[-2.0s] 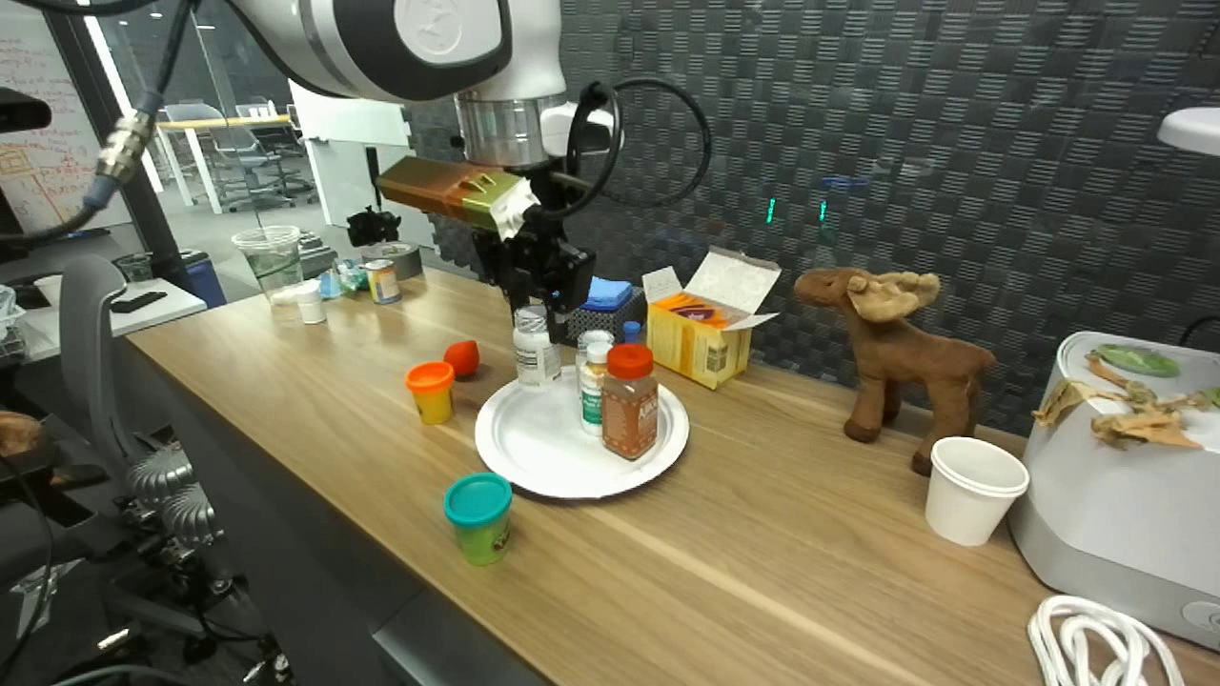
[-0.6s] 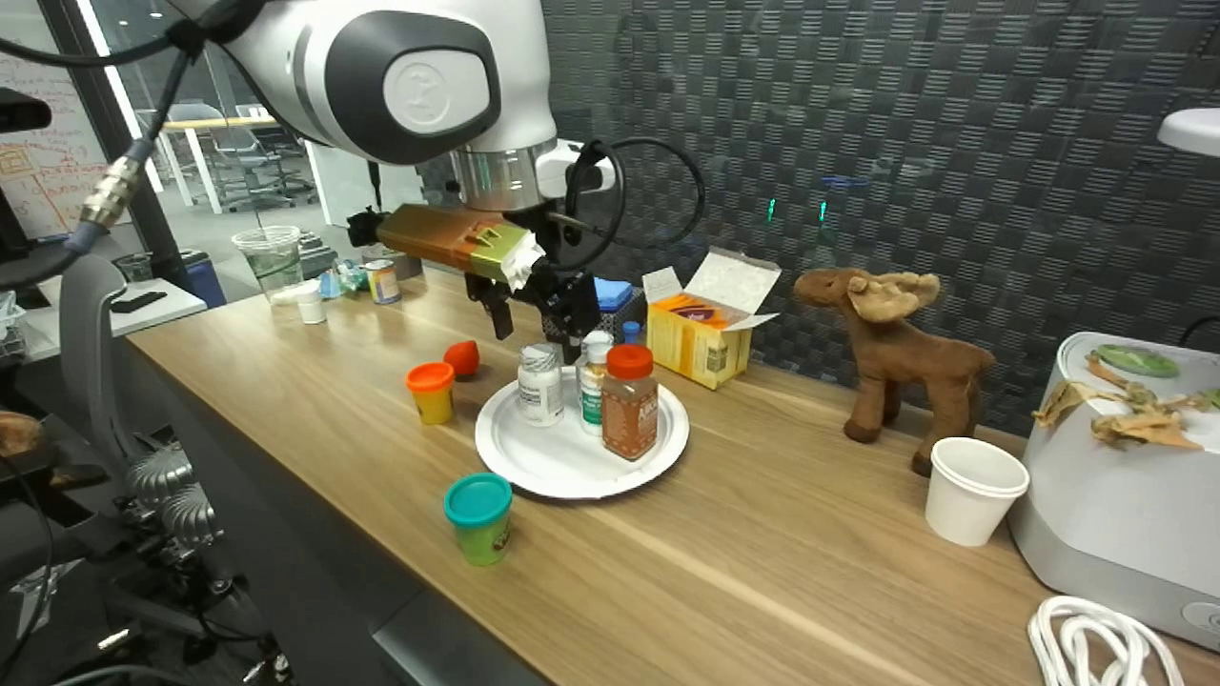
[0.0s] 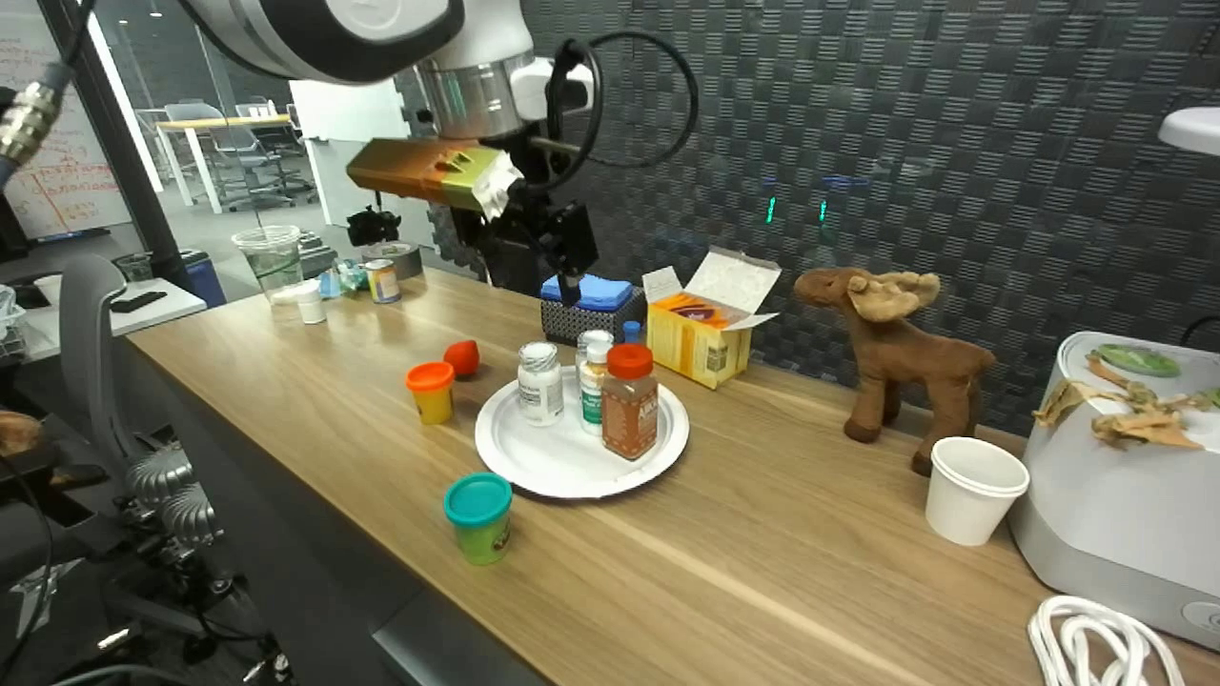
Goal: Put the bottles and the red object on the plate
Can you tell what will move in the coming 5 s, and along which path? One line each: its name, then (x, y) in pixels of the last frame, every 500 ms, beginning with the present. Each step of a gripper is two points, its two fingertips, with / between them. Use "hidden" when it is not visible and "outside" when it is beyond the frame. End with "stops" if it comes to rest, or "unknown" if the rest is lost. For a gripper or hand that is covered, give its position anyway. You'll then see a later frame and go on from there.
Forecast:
green tub with teal lid: (480, 518) (480, 518) (480, 518) (480, 518) (480, 518) (480, 518) (485, 530) (492, 533) (507, 467) (535, 423) (566, 442)
gripper: (570, 304)/(504, 287) (590, 265)/(529, 244) (580, 351)/(528, 311) (568, 367)/(518, 323) (540, 418)/(495, 368) (509, 512)/(468, 449) (519, 571)/(477, 506) (517, 565)/(494, 530) (533, 500)/(508, 472) (560, 428)/(531, 412) (592, 467)/(561, 450)

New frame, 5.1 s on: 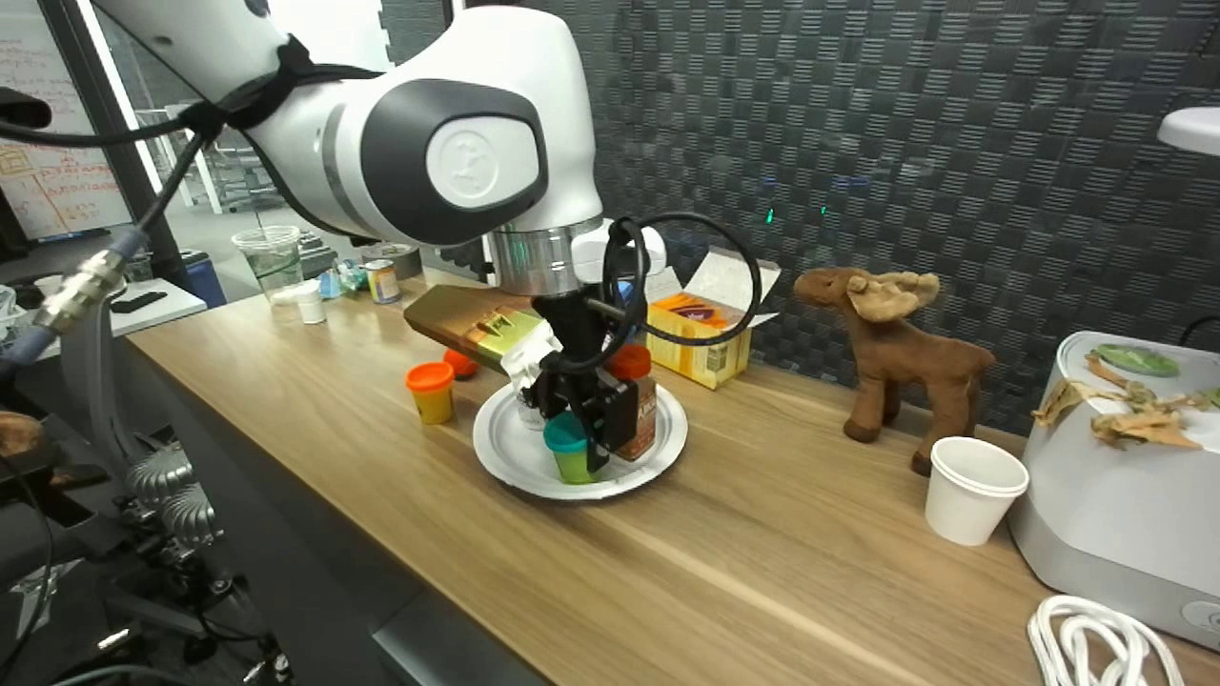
yellow tub with orange lid: (433, 393) (433, 393) (433, 393) (433, 393) (433, 393) (433, 393) (430, 390) (425, 387) (448, 389) (496, 397) (528, 408)
gripper: (598, 469)/(567, 452) (612, 467)/(562, 443) (591, 448)/(521, 420) (501, 425)/(436, 401) (458, 411)/(397, 392) (452, 408)/(392, 392) (444, 409)/(409, 400) (437, 399)/(407, 394) (455, 403)/(429, 395) (514, 420)/(488, 408) (539, 426)/(514, 411)

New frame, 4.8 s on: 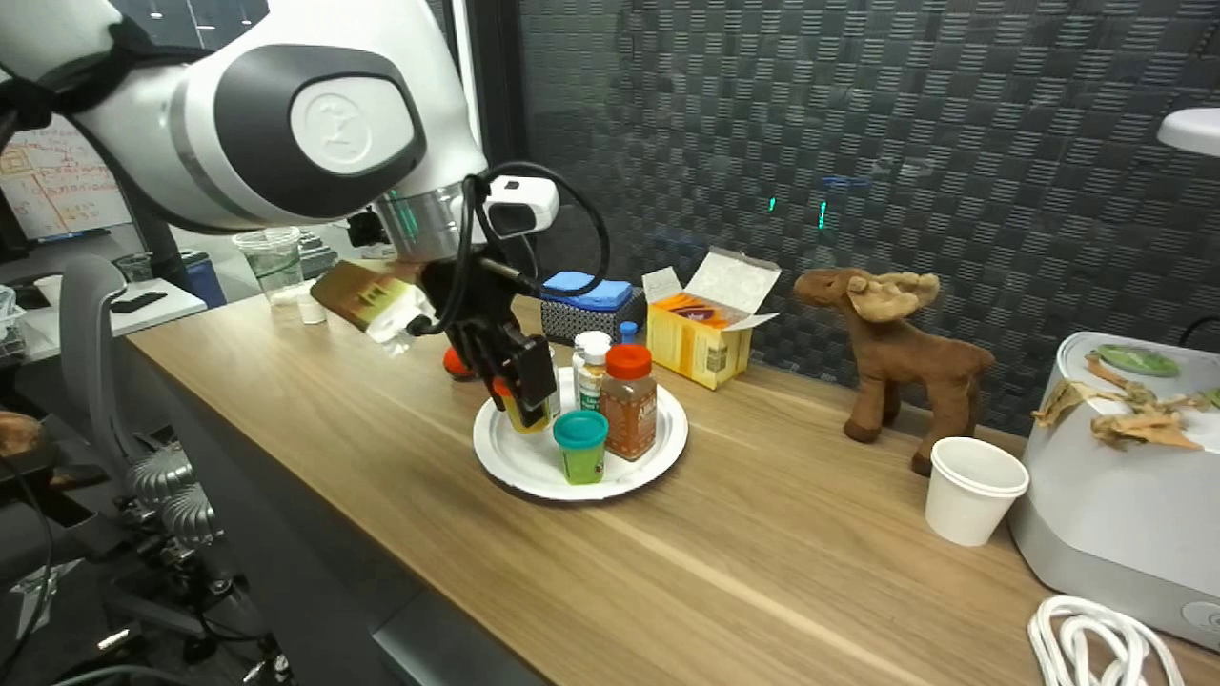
yellow tub with orange lid: (524, 402) (532, 416) stops
red toy strawberry: (461, 360) (461, 360) (461, 360) (461, 360) (461, 360) (461, 360) (461, 360) (458, 359) (463, 333) (474, 305) (488, 343)
gripper: (534, 422)/(508, 408) (546, 433)/(520, 417) (563, 426)/(511, 396) (547, 410)/(494, 383) (495, 371)/(443, 352) (457, 354)/(413, 338) (480, 374)/(436, 358) (472, 378)/(441, 367) (478, 350)/(453, 343) (482, 321)/(462, 313) (497, 373)/(482, 357)

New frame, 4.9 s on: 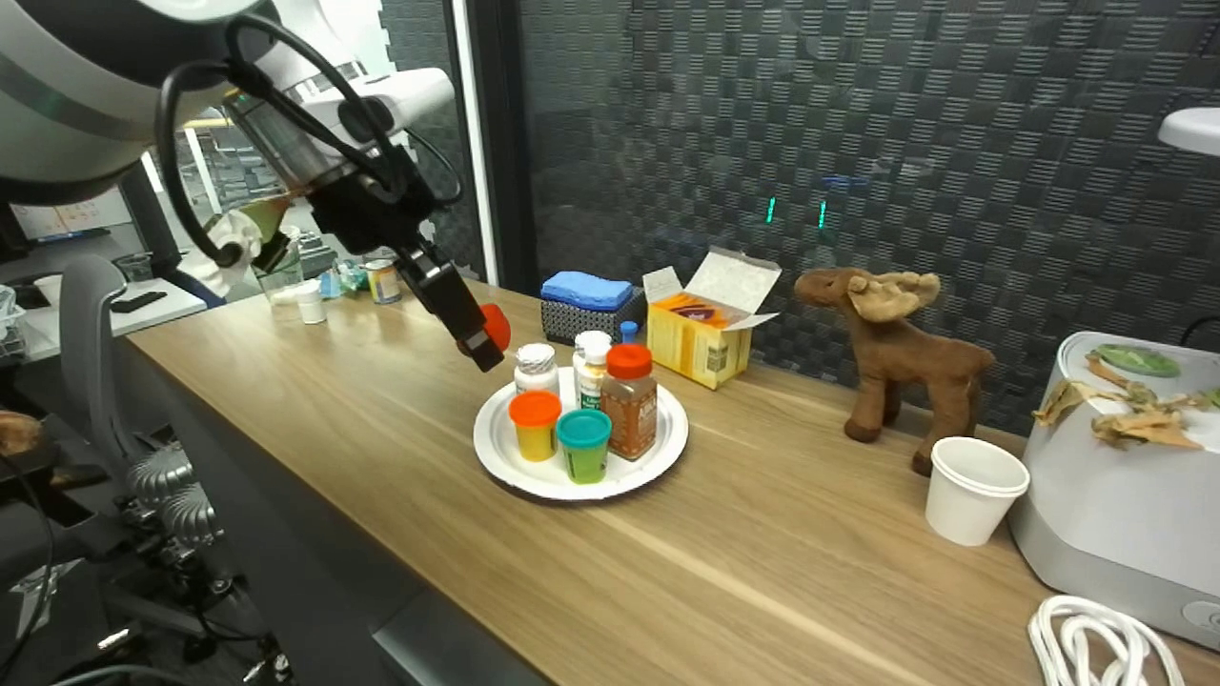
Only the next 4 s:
red toy strawberry: (486, 330) (502, 421) (505, 448) (524, 441) (536, 446) stops
gripper: (492, 361)/(477, 346) (503, 459)/(490, 433) (506, 482)/(491, 454) (528, 467)/(510, 440) (539, 480)/(520, 453) (551, 480)/(515, 436) (546, 471)/(505, 422) (468, 444)/(428, 398) (320, 358)/(285, 328)

